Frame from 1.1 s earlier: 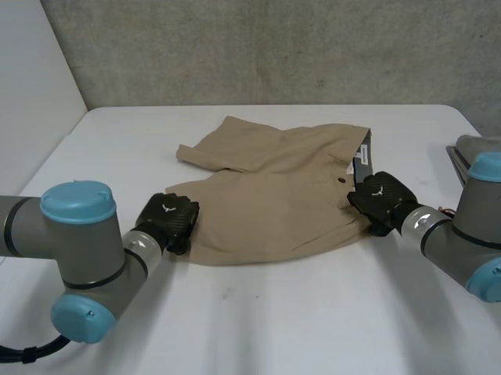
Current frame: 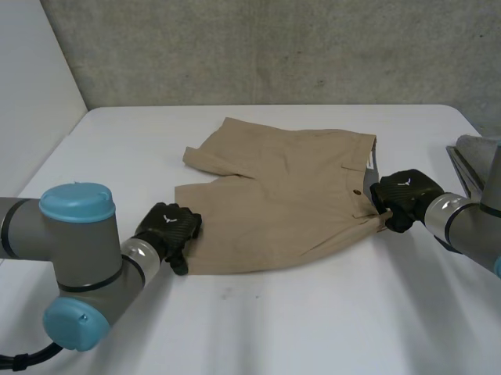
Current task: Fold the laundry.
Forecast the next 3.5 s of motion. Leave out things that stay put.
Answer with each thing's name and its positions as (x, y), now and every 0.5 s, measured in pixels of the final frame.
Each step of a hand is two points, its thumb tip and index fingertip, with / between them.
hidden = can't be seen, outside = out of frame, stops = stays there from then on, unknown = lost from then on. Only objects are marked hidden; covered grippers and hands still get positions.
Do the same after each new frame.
tan shorts: (281, 196) (283, 201) (280, 268) (287, 214) (287, 214) (293, 213) (309, 213) (323, 213)
left black robot hand: (182, 270)/(192, 241) (173, 256)/(182, 239) (140, 323)/(149, 310) (196, 162)/(203, 150) (196, 179)/(210, 127) (195, 192)/(213, 116) (194, 201)/(210, 124) (193, 208)/(207, 130)
right black robot hand: (386, 223)/(380, 213) (393, 235)/(385, 224) (428, 331)/(410, 321) (409, 198)/(402, 185) (396, 235)/(381, 191) (379, 243)/(359, 187) (356, 205)/(334, 168) (337, 175)/(315, 152)

